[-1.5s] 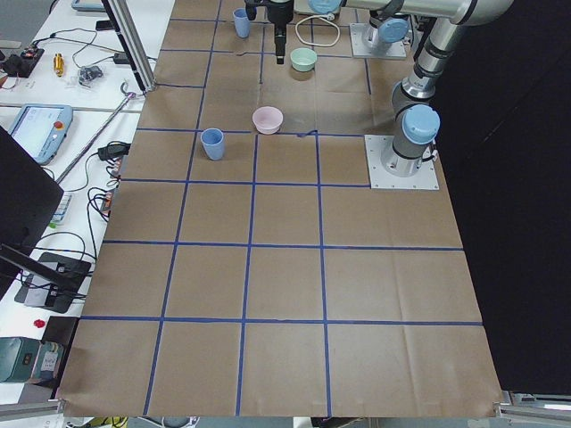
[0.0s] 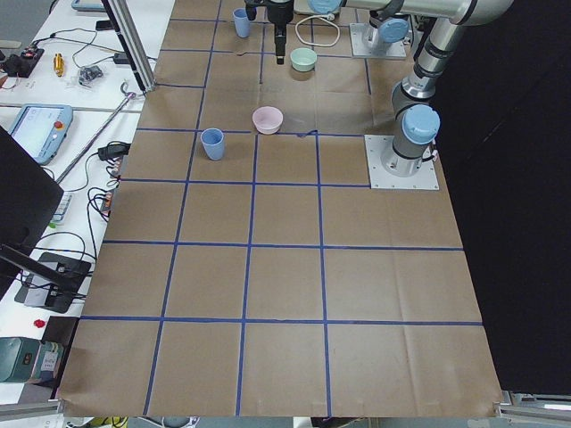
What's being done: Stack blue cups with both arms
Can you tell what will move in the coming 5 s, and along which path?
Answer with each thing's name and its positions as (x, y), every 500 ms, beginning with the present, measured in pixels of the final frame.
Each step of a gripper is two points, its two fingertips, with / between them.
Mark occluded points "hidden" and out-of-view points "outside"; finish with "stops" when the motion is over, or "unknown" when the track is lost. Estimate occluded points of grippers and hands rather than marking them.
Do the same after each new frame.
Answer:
robot's left gripper: (280, 65)/(281, 47) (280, 65)/(281, 47) (280, 64)/(281, 47) (279, 64)/(279, 47) (264, 75)/(265, 57) (238, 103)/(241, 86) (219, 123)/(224, 106) (214, 133)/(219, 116) (214, 137)/(219, 121) (215, 136)/(217, 130) (215, 130)/(216, 129)
robot's right gripper: outside outside outside outside outside outside outside outside outside outside (238, 8)/outside

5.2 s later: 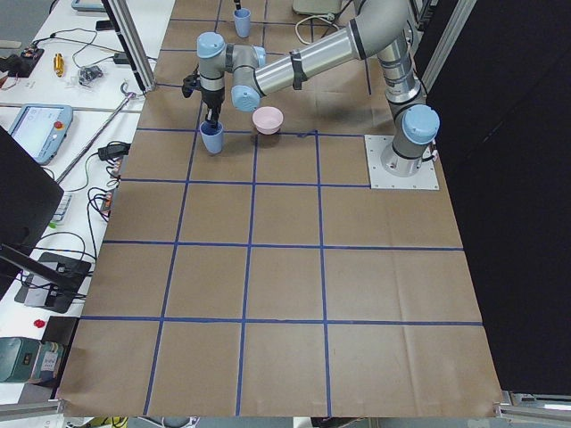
blue cup: (212, 137) (219, 104) (224, 89) (229, 83) (232, 78) stops
blue cup: (242, 22) hidden hidden hidden hidden hidden hidden hidden (231, 41) (231, 47) (232, 57)
robot's left gripper: (215, 126)/(216, 125) (221, 101)/(222, 100) (223, 72)/(223, 72) (230, 68)/(230, 67) (236, 71)/(236, 70) (235, 70)/(238, 63) (233, 63)/(238, 48) (239, 60)/(242, 44) (256, 64)/(257, 47) (258, 68)/(258, 51) (259, 68)/(259, 51)
robot's right gripper: (240, 11)/(240, 1) (245, 16)/(245, 6) (243, 16)/(243, 10) (242, 12)/(242, 12) outside outside outside outside (235, 25)/(235, 24) (236, 43)/(237, 42) (235, 47)/(235, 46)

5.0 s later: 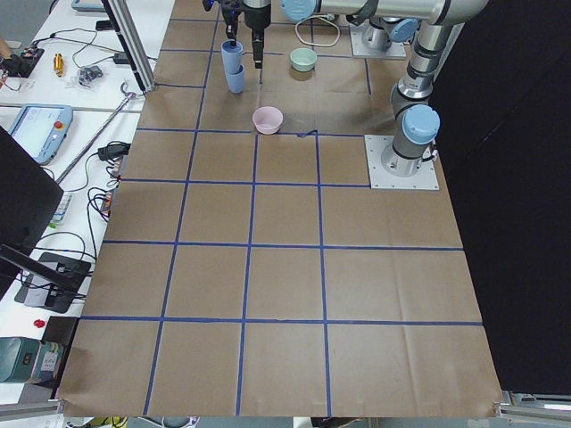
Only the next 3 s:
robot's right gripper: (235, 47)/(235, 46) (234, 53)/(234, 53) (233, 54)/(234, 49) (236, 30)/(239, 18) (256, 7)/outside (278, 1)/outside outside

